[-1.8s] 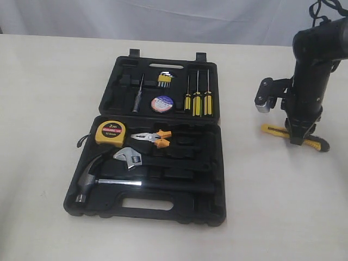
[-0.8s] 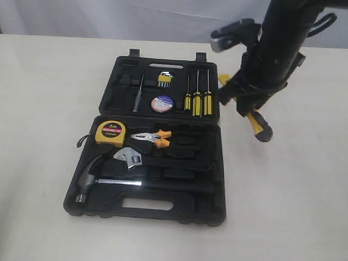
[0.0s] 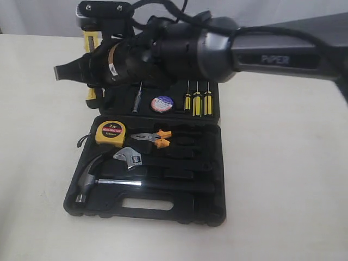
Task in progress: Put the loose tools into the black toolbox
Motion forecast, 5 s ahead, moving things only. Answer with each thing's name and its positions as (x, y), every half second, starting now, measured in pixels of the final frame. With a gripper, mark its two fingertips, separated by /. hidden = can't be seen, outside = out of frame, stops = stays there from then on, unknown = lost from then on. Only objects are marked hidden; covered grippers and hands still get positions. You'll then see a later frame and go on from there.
yellow utility knife: (92, 69) (119, 76) (115, 85) hidden hidden hidden hidden hidden (116, 87) (116, 87) hidden
black toolbox: (153, 144) (153, 144) (153, 144) (153, 144) (153, 144) (153, 144) (153, 144) (153, 144) (153, 144) (174, 135) (198, 124)
robot's right gripper: (86, 72)/(103, 71) (111, 74)/(125, 73) (108, 86)/(122, 85) (102, 93)/(127, 91) (109, 79)/(112, 79) (116, 90)/(116, 90) (115, 91)/(116, 91) (113, 90)/(113, 90) (99, 49)/(100, 49) (101, 90)/(101, 90) (200, 68)/(202, 61)

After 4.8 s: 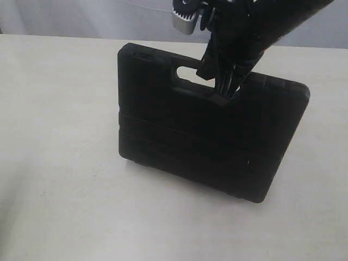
black toolbox: (206, 123) (186, 125) (184, 131) (183, 136) stops
robot's right gripper: (149, 130)/(150, 127) (189, 76)/(190, 67) (186, 87)/(191, 57) (271, 4)/(272, 1) outside outside outside outside outside outside outside

